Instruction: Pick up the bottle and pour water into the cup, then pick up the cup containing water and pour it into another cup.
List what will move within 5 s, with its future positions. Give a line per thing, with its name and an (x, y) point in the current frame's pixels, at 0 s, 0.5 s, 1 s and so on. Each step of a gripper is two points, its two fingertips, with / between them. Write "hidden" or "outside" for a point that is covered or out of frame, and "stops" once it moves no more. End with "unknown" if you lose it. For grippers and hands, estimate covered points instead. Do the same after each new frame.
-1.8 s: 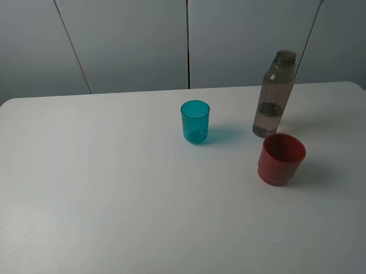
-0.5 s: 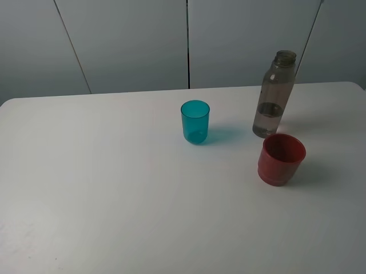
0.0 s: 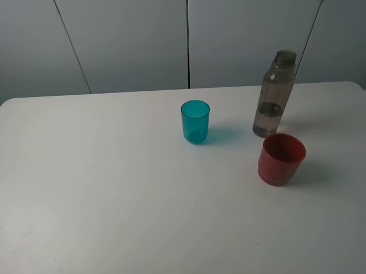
smoky transparent bottle: (274, 95) (274, 95) (274, 95) (274, 95) (274, 95) (274, 95) (274, 95) (275, 95) (275, 95) (274, 91) (260, 76)
black robot gripper: outside (284, 63)/(297, 57) (263, 89)/(289, 87) (261, 85)/(298, 85) (256, 96)/(295, 94) (255, 95)/(293, 94) (253, 94)/(291, 93) (252, 91)/(290, 90) (256, 91)/(288, 91) (257, 89)/(286, 86) (244, 82)/(269, 68)

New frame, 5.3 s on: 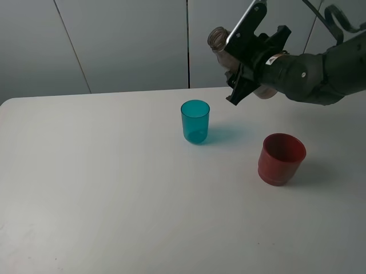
smoky transparent bottle: (242, 64) (236, 80) (235, 83) (238, 77) (240, 70) (242, 67) (246, 64) (244, 61) (239, 59) (235, 57) (234, 57)
black robot gripper: (228, 76)/(249, 54) (227, 94)/(236, 66) (230, 99)/(229, 69) (234, 94)/(228, 64) (237, 86)/(229, 58) (239, 84)/(229, 55) (243, 81)/(233, 52) (244, 77)/(231, 50) (242, 74)/(225, 50) (241, 71)/(221, 49) (241, 71)/(220, 49)

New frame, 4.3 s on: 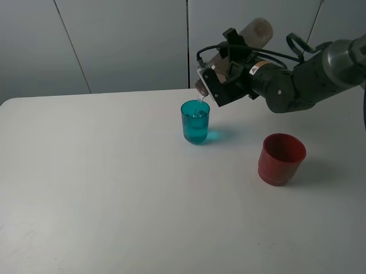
smoky transparent bottle: (235, 57) (235, 57) (234, 57) (239, 60) (261, 60) (278, 57) (274, 73) (271, 86) stops
black robot gripper: (241, 71)/(221, 49) (241, 71)/(220, 49) (240, 71)/(220, 49) (238, 75)/(233, 48) (248, 63)/(270, 51) (259, 57)/(290, 56) (256, 72)/(286, 70) (253, 82)/(284, 80) (252, 69)/(293, 66) (254, 51)/(298, 44) (217, 79)/(265, 70)

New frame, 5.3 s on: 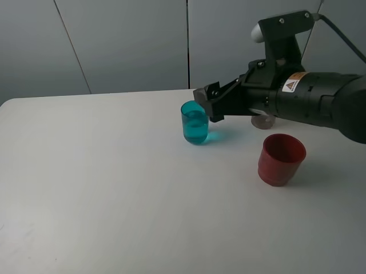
black robot gripper: (196, 94)/(247, 84) (190, 104)/(238, 95) (184, 113)/(228, 106) (179, 121)/(221, 114) (182, 122)/(222, 112) (184, 122)/(222, 110) (185, 128)/(221, 115) (184, 134)/(220, 120) (181, 132)/(216, 119) (178, 129)/(213, 117) (178, 124)/(214, 113)

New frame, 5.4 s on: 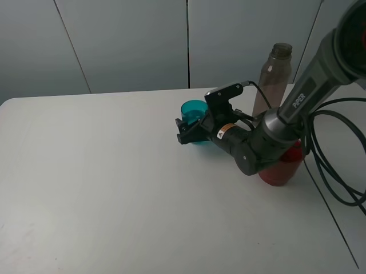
teal translucent cup: (196, 122) (195, 120) (197, 119) (196, 119) (189, 88) (221, 85) (276, 94) (307, 109) (315, 118) (322, 125) (324, 127)
black robot gripper: (177, 122)/(214, 111) (176, 120)/(212, 110) (180, 120)/(209, 111) (180, 122)/(208, 111) (170, 93)/(202, 81) (199, 87)/(236, 78) (251, 97)/(293, 87) (283, 117)/(323, 99) (292, 132)/(327, 107) (302, 142)/(330, 109) (307, 145)/(332, 110)

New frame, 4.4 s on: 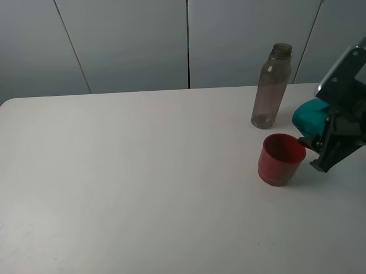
teal translucent cup: (321, 124) (324, 127) (326, 129) (328, 130) (329, 125) (330, 121) (331, 122) (332, 120) (332, 114) (331, 114) (324, 113)
black robot gripper: (301, 141)/(330, 109) (306, 144)/(331, 110) (311, 148)/(333, 111) (315, 150)/(334, 111) (318, 145)/(332, 105) (320, 142)/(332, 101) (323, 143)/(331, 101) (324, 141)/(330, 100) (326, 135)/(329, 94) (329, 134)/(326, 93) (328, 134)/(317, 94)

